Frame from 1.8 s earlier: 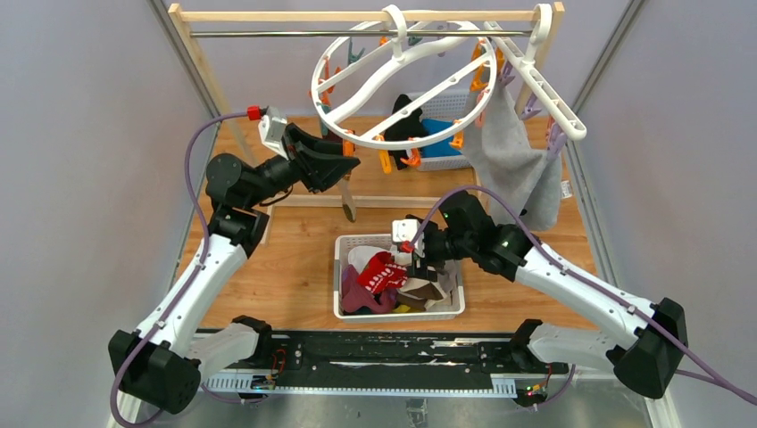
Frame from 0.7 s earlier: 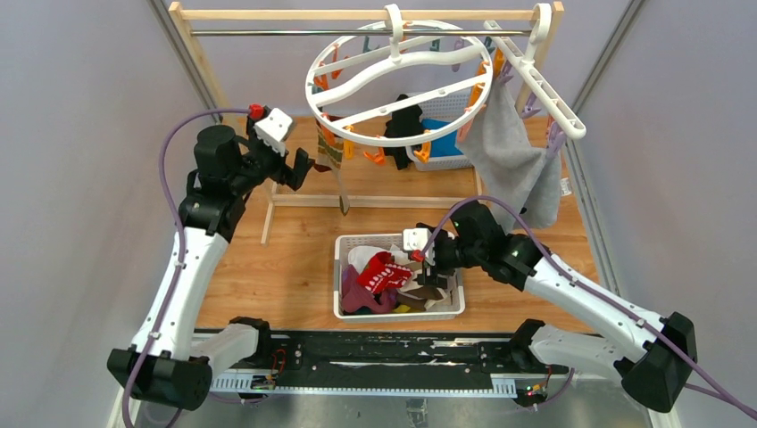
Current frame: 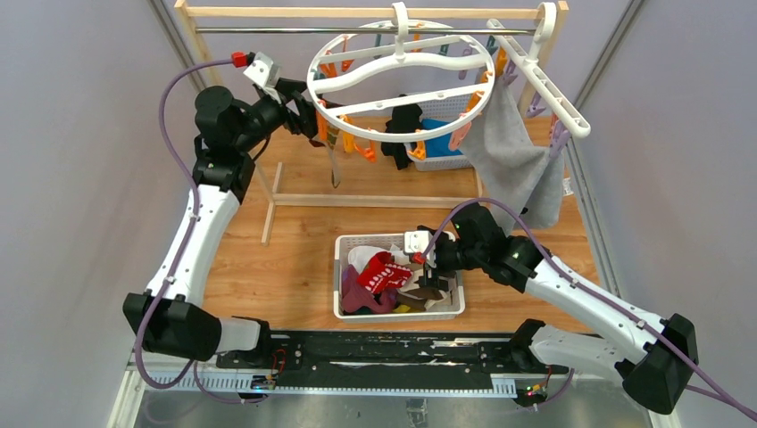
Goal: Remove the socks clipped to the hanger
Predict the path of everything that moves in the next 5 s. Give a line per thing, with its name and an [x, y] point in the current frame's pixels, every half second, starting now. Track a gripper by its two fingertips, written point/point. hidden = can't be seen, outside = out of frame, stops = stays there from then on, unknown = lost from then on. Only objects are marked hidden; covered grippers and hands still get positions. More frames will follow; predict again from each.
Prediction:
brown striped sock: [329, 142] [338, 165] [346, 181] [355, 184] [364, 187] [366, 190] [369, 193] stops
robot's left gripper: [308, 84]/[334, 102] [321, 88]/[336, 101] [329, 115]/[341, 132] [344, 132]/[353, 148] [350, 132]/[357, 143] [355, 135]/[362, 145] [349, 133]/[362, 151] [333, 138]/[351, 166] [347, 136]/[362, 157] [347, 131]/[361, 151] [357, 132]/[368, 145]
robot's right gripper: [414, 281]/[414, 250] [414, 282]/[413, 251] [413, 282]/[412, 252] [408, 273]/[408, 243] [379, 223]/[387, 194] [364, 198]/[372, 179] [366, 191]/[367, 190] stops

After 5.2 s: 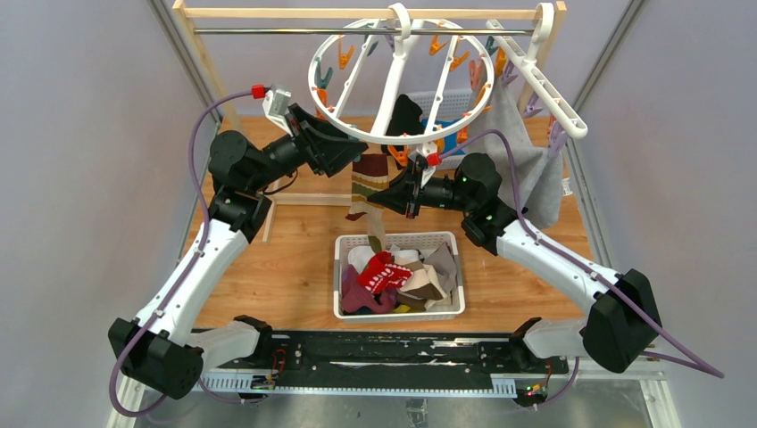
brown striped sock: [370, 196] [370, 195] [375, 196] [397, 207] [413, 232] [422, 252] [411, 255] [399, 258] [392, 259] [386, 260] [386, 260]
robot's left gripper: [357, 130]/[367, 142] [358, 129]/[363, 135] [359, 130]/[361, 133] [351, 129]/[360, 139] [332, 140]/[354, 167] [308, 166]/[335, 197] [302, 169]/[329, 201] [284, 166]/[316, 193] [265, 168]/[302, 188] [255, 166]/[294, 179] [260, 163]/[298, 176]
robot's right gripper: [368, 195]/[368, 194] [368, 195]/[368, 194] [370, 199]/[370, 198] [394, 207]/[395, 205] [416, 232]/[416, 231] [414, 249]/[414, 248] [390, 281]/[390, 280] [385, 274]/[384, 259] [409, 254]/[412, 224] [447, 220]/[466, 191] [467, 204]/[495, 184]

